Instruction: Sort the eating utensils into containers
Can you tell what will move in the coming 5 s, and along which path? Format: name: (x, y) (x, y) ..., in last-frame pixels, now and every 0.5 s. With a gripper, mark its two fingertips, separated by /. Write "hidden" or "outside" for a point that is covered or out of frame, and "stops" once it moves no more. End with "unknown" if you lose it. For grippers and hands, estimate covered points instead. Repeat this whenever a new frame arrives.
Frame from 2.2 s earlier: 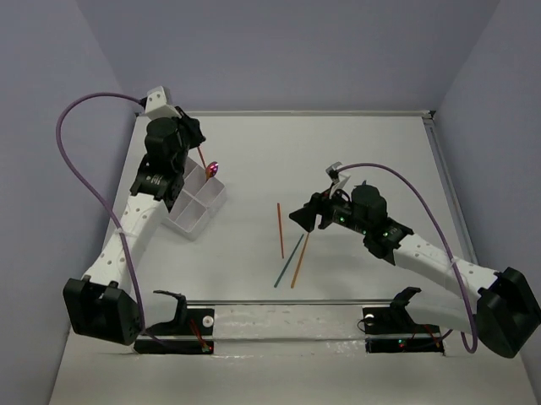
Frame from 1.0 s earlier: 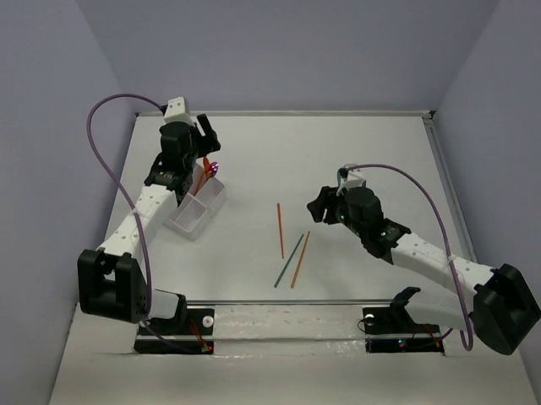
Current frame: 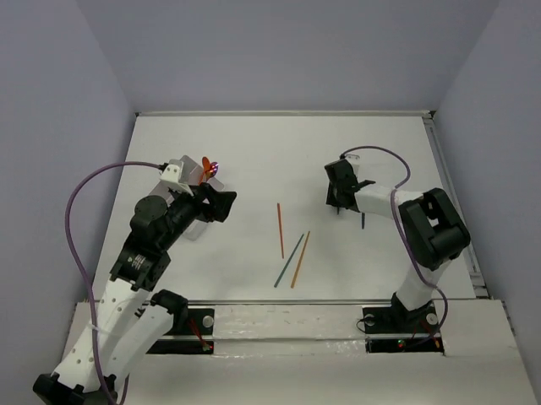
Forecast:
teal plastic knife: (339, 191) (340, 193) (290, 183) (271, 206) (269, 211) (217, 190) hidden hidden hidden hidden (168, 224)
robot's left gripper: (212, 187)/(235, 192) (218, 189)/(240, 195) (240, 187)/(257, 189) (250, 188)/(265, 186) (270, 187)/(270, 187) (224, 169)/(224, 169) (154, 166)/(154, 166) (139, 173)/(139, 173) (135, 178)/(148, 169) (134, 169)/(158, 153) (173, 174)/(198, 172)
robot's right gripper: (334, 199)/(342, 200) (340, 200)/(340, 200) (299, 197)/(299, 197) (278, 217)/(278, 217) (274, 221)/(274, 221) (270, 225)/(283, 215) (273, 225)/(287, 214) (275, 223)/(288, 212) (276, 220)/(290, 210) (301, 205)/(314, 203) (354, 203)/(367, 207)

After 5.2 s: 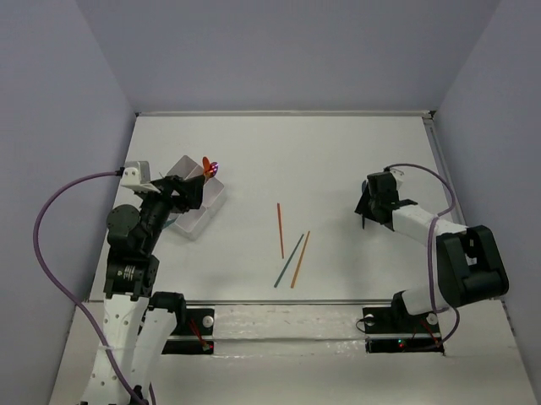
dark blue plastic knife: (363, 204) (365, 204) (324, 196) (286, 202) (275, 209) (261, 204) (196, 181) hidden hidden (165, 212) (165, 212)
robot's left gripper: (178, 175)/(202, 174) (185, 177)/(209, 179) (199, 176)/(221, 179) (241, 192)/(259, 193) (259, 193)/(270, 192) (267, 188)/(267, 188) (175, 159)/(175, 159) (138, 176)/(138, 176) (139, 175)/(139, 175) (139, 180)/(151, 171) (152, 168)/(168, 160)
robot's right gripper: (361, 209)/(373, 214) (362, 210)/(364, 212) (333, 204)/(333, 204) (284, 212)/(284, 212) (278, 222)/(278, 222) (275, 226)/(283, 219) (276, 223)/(290, 213) (279, 222)/(293, 212) (278, 221)/(292, 212) (279, 220)/(293, 211) (284, 222)/(289, 220)

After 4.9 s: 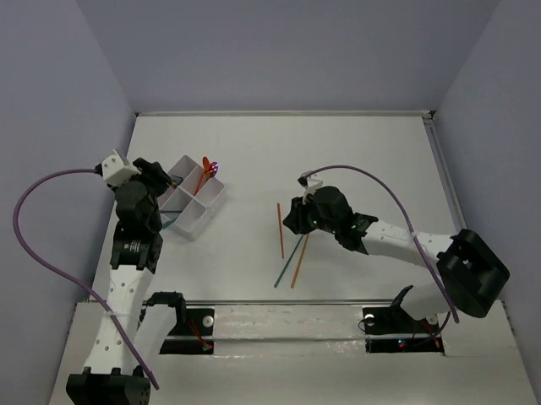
red-orange chopstick: (281, 230) (280, 230) (277, 226) (269, 218) (250, 209) (240, 213) (223, 199) (201, 170) (195, 167) (201, 179) (209, 181)
robot's left gripper: (143, 171)/(157, 162) (197, 171)/(216, 170) (208, 175)/(226, 177) (217, 182)/(234, 183) (229, 189)/(245, 190) (239, 190)/(240, 190) (220, 179)/(221, 179) (192, 149)/(193, 149) (186, 147)/(187, 146) (184, 156)/(198, 152) (188, 152)/(208, 147)
robot's right gripper: (283, 221)/(289, 219) (279, 231)/(288, 227) (277, 224)/(277, 224) (269, 212)/(269, 212) (249, 206)/(249, 206) (242, 213)/(242, 213) (250, 220)/(263, 211) (274, 226)/(288, 217) (282, 233)/(295, 225) (280, 238)/(294, 231) (283, 248)/(296, 243)

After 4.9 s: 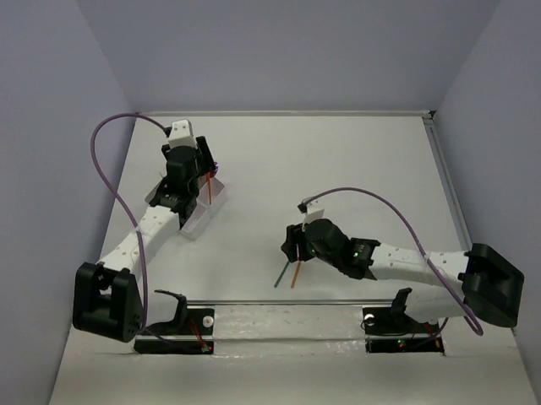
teal chopstick: (289, 261) (289, 261) (282, 258) (270, 257) (265, 253) (260, 234) (256, 217) (249, 209) (230, 194) (202, 170) (195, 165)
robot's left gripper: (186, 155)/(206, 150) (201, 145)/(221, 143) (207, 162)/(228, 162) (210, 164)/(230, 165) (217, 168)/(236, 169) (232, 178)/(250, 180) (241, 185)/(256, 186) (252, 186)/(252, 186) (227, 174)/(227, 174) (198, 154)/(198, 154) (187, 146)/(187, 146)
robot's right gripper: (282, 246)/(296, 240) (284, 255)/(295, 251) (277, 252)/(281, 251) (266, 250)/(271, 248) (265, 255)/(265, 255) (256, 219)/(256, 219) (255, 209)/(255, 209) (251, 204)/(251, 204) (259, 222)/(275, 215) (281, 243)/(296, 237) (290, 256)/(306, 251)

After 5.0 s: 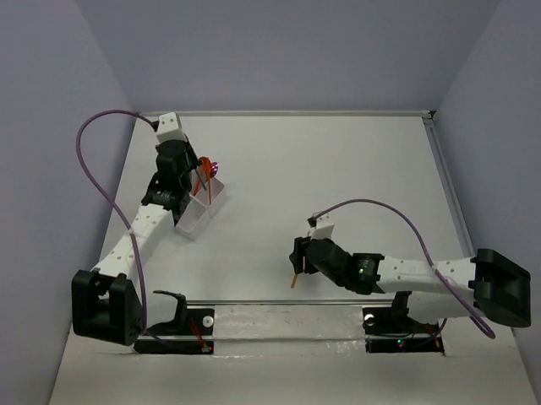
red-orange chopstick: (209, 181) (209, 181) (224, 181) stops
teal chopstick: (194, 164) (200, 181) (223, 181) hidden (224, 181) stops
yellow-orange chopstick: (300, 260) (300, 260) (303, 258) (296, 255) (270, 223) (263, 212) (237, 195) (205, 171) (194, 165) (202, 170) (209, 178)
robot's left gripper: (187, 145)/(187, 145) (189, 151)/(196, 150) (195, 152)/(213, 149) (232, 163)/(247, 164) (252, 188)/(267, 191) (265, 192)/(265, 192) (241, 180)/(241, 180) (198, 155)/(198, 155) (187, 150)/(187, 150) (195, 152)/(196, 151) (189, 159)/(207, 155)
robot's right gripper: (290, 255)/(306, 251) (294, 263)/(313, 258) (300, 264)/(306, 262) (299, 260)/(299, 260) (270, 221)/(270, 221) (264, 217)/(265, 217) (278, 227)/(295, 220) (303, 236)/(319, 231) (310, 236)/(325, 232) stops

